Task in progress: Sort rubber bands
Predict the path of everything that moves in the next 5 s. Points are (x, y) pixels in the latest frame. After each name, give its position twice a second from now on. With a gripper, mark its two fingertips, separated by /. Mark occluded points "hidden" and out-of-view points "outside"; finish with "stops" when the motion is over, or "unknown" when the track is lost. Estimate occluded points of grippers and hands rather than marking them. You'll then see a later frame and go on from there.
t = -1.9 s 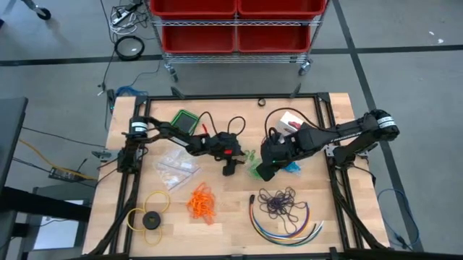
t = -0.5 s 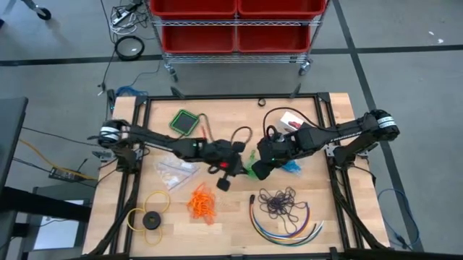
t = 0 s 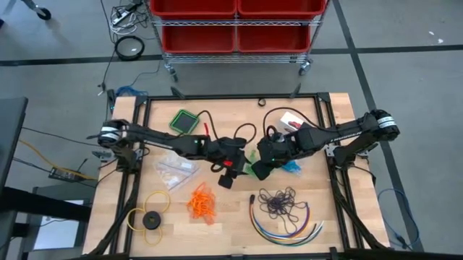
clear zip bag of green rubber bands: (253, 165) (254, 164) (261, 159) (263, 159) (263, 160) (262, 161) (254, 167) (245, 171) (239, 173) stops
robot's left gripper: (251, 164)/(248, 174) (235, 149)/(231, 161) (236, 151)/(234, 162) (247, 154)/(246, 164) (250, 151)/(250, 157) (245, 160)/(245, 160) (235, 166)/(235, 166) (237, 172)/(237, 172) (237, 170)/(235, 175) (231, 159)/(226, 170) (212, 153)/(210, 164)
robot's right gripper: (260, 165)/(260, 165) (261, 163)/(261, 163) (273, 154)/(273, 154) (273, 154)/(273, 154) (274, 154)/(274, 154) (274, 156)/(274, 156) (269, 163)/(269, 163) (249, 167)/(249, 167) (244, 169)/(244, 169) stops

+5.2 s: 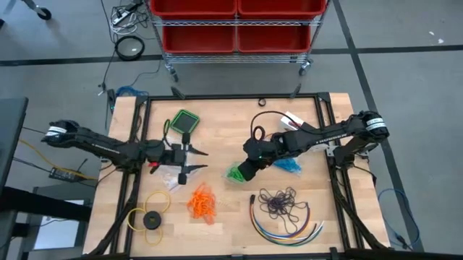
clear zip bag of green rubber bands: (236, 173) (234, 169) (231, 165) (231, 164) (231, 165) (231, 171) (229, 175) stops
robot's left gripper: (209, 155)/(208, 166) (213, 162)/(212, 172) (216, 160)/(215, 170) (220, 161)/(220, 169) (222, 164)/(222, 166) (217, 168)/(217, 168) (213, 172)/(213, 172) (212, 172)/(212, 172) (214, 170)/(214, 170) stops
robot's right gripper: (244, 167)/(244, 167) (239, 161)/(239, 161) (238, 160)/(238, 160) (238, 160)/(238, 160) (238, 160)/(238, 160) (242, 169)/(242, 168) (243, 170)/(244, 168) (247, 174)/(248, 172) (251, 181)/(251, 180) (247, 181)/(248, 181) (245, 184)/(246, 181)

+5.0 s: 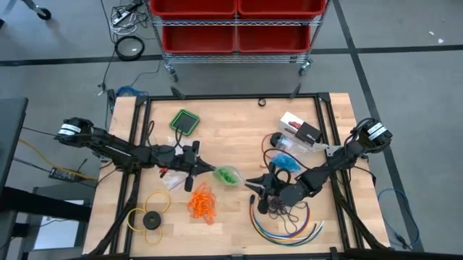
robot's left gripper: (216, 169)/(216, 169) (217, 169)/(217, 169) (215, 172)/(215, 172) (215, 174)/(215, 174) (216, 173)/(216, 173) (216, 173)/(216, 173) (218, 170)/(218, 170) (221, 162)/(221, 162) (223, 164)/(223, 164) stops
robot's right gripper: (245, 184)/(246, 181) (244, 179)/(245, 176) (246, 176)/(246, 176) (250, 177)/(250, 177) (253, 177)/(253, 177) (251, 183)/(251, 183) (232, 174)/(233, 167) (223, 171)/(225, 163) (225, 167)/(227, 160) (224, 172)/(226, 165) (223, 170)/(224, 167)

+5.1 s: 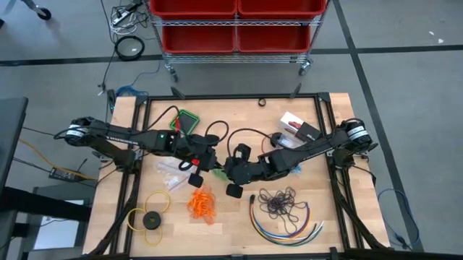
clear zip bag of green rubber bands: (226, 173) (225, 173) (226, 173) (228, 173) (229, 170) (230, 164) (227, 163) (220, 169) (214, 173) (242, 167) (263, 165)
robot's left gripper: (222, 167)/(222, 167) (222, 167)/(222, 167) (222, 167)/(222, 167) (220, 168)/(220, 168) (220, 165)/(220, 165) (222, 158)/(222, 158) (221, 146)/(221, 146) (212, 150)/(212, 150) (212, 153)/(212, 153) (235, 151)/(235, 151) (268, 149)/(268, 149)
robot's right gripper: (223, 170)/(224, 167) (224, 169)/(224, 169) (232, 170)/(232, 170) (249, 177)/(249, 177) (260, 182)/(260, 182) (266, 190)/(266, 190) (269, 194)/(269, 194) (272, 192)/(272, 192) (275, 188)/(275, 188) (277, 197)/(277, 197) (279, 204)/(279, 204)

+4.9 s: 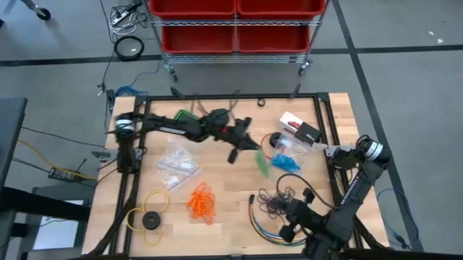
clear zip bag of green rubber bands: (263, 164) (261, 167) (259, 171) (257, 173) (257, 173) (257, 173) (256, 173) (256, 173) (258, 169) (273, 156) (292, 147)
robot's left gripper: (261, 149)/(261, 149) (278, 136)/(278, 138) (279, 121)/(277, 130) (256, 135)/(252, 139) (233, 162)/(228, 167) (229, 188)/(224, 193) stops
robot's right gripper: (279, 204)/(279, 204) (278, 203)/(278, 203) (277, 204)/(277, 204) (272, 206)/(272, 206) (260, 203)/(262, 200) (252, 192)/(254, 188) (249, 190)/(251, 184) (251, 189)/(253, 183) (249, 184)/(249, 184) (264, 161)/(264, 161) (304, 150)/(304, 150)

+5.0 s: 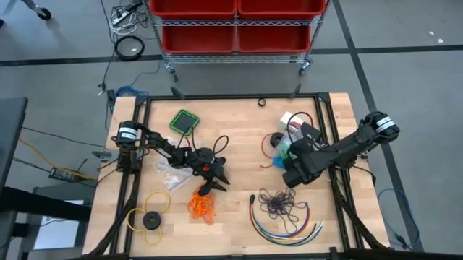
empty clear zip bag: (177, 168) (177, 168) (177, 168) (177, 168) (177, 168) (177, 168) (180, 166) (189, 163) (199, 164) (202, 171) (198, 174)
robot's left gripper: (229, 185)/(226, 191) (229, 185)/(226, 191) (229, 184)/(226, 190) (225, 163)/(223, 170) (197, 156)/(198, 164) (185, 159)/(187, 166) (180, 164)/(182, 169) (189, 166)/(189, 167) (206, 176)/(206, 176) (202, 182)/(202, 182) (202, 187)/(202, 187)
robot's right gripper: (304, 150)/(304, 150) (313, 157)/(319, 155) (312, 159)/(317, 158) (291, 153)/(295, 151) (248, 169)/(250, 165) (243, 171)/(245, 167) (240, 169)/(241, 165) (238, 170)/(240, 166) (229, 188)/(229, 183) (216, 178)/(216, 173) (214, 178)/(214, 173)

